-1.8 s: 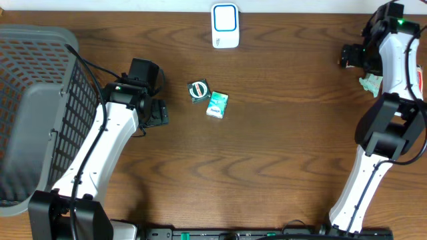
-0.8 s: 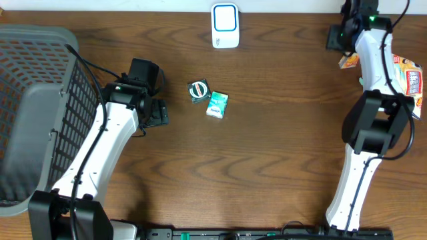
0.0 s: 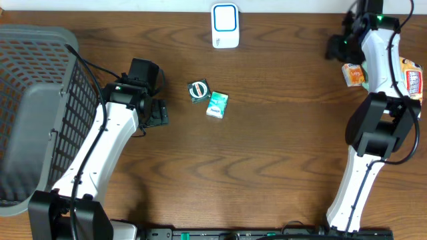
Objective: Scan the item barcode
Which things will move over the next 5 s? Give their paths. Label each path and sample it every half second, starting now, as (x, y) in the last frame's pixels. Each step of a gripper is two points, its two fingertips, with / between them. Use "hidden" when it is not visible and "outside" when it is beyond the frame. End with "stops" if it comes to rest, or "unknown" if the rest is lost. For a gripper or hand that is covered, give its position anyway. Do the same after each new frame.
teal tissue pack: (218, 105) (218, 105) (218, 105) (224, 103) (234, 102) (245, 101) (245, 93) (245, 86) (249, 70) (239, 70) (233, 81)
robot's right gripper: (323, 54)/(341, 58) (244, 76)/(256, 79) (215, 99)/(219, 99) (221, 111)/(221, 111) (250, 84)/(251, 84) (243, 90)/(252, 87) (247, 101)/(247, 101) (245, 88)/(245, 88) (255, 63)/(255, 63) (238, 68)/(238, 68) (235, 70)/(235, 70)

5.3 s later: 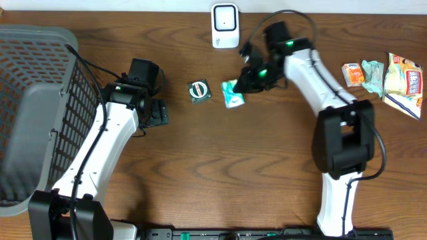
teal tissue pack: (233, 93) hidden (229, 10) (236, 10) (307, 41) (378, 73) hidden (383, 69) stops
robot's right gripper: (236, 90)/(236, 90) (240, 24)/(240, 24) (230, 15)/(230, 15) (239, 14)/(239, 14) (326, 23)/(326, 23) (368, 64)/(401, 64) (315, 52)/(341, 56) (235, 58)/(256, 55) (188, 80)/(214, 67) (191, 94)/(214, 81) (194, 99)/(212, 88)

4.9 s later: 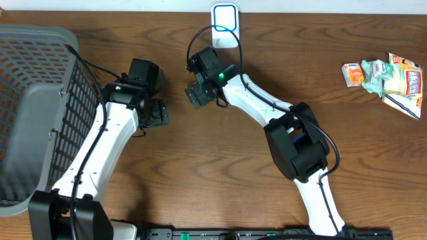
dark green box with round logo: hidden (199, 91) (200, 88) (207, 74) (212, 63) (213, 63) (213, 63) (229, 73) hidden hidden hidden
robot's right gripper: (192, 97)/(212, 85) (197, 98)/(210, 89) (196, 95)/(208, 89) (207, 71)/(212, 72) (215, 67)/(214, 70) (215, 69)/(214, 68) (214, 68)/(215, 63) (223, 79)/(232, 76) (258, 85)/(272, 79) (258, 35)/(273, 28) (241, 6)/outside

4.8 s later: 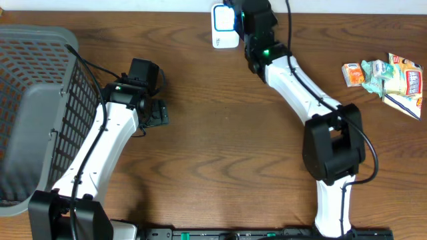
dark green box with round logo: hidden hidden (234, 10) hidden hidden hidden (364, 72) hidden hidden hidden (368, 71)
robot's right gripper: (245, 8)/outside (237, 17)/(247, 7) (233, 19)/(242, 8) (226, 22)/(235, 11) (268, 15)/(280, 4) (358, 50)/(376, 46) (353, 61)/(388, 60) (328, 43)/(368, 46) (297, 63)/(337, 62) (282, 77)/(326, 68) (286, 124)/(328, 113)

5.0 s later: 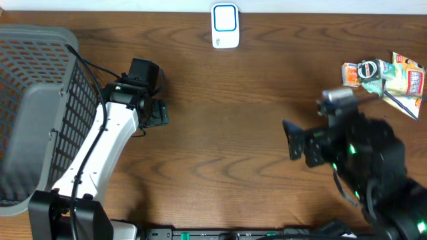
robot's right gripper: (286, 124)/(328, 113) (291, 143)/(332, 133) (294, 156)/(335, 146) (301, 153)/(342, 146) (309, 140)/(346, 140) (308, 134)/(343, 133) (312, 130)/(347, 130) (309, 135)/(344, 136) stops

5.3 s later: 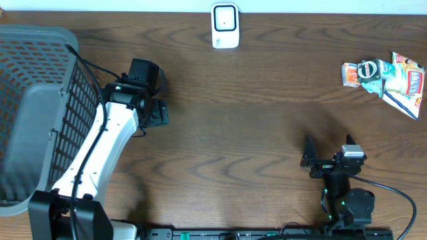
robot's left gripper: (122, 123)/(156, 117) (122, 123)/(156, 117) (122, 123)/(156, 117) (127, 119)/(160, 113) (141, 110)/(173, 105) (139, 120)/(172, 120) (133, 142)/(167, 145) (131, 139)/(166, 146) (127, 135)/(162, 141) (122, 132)/(158, 138) (120, 129)/(156, 134)

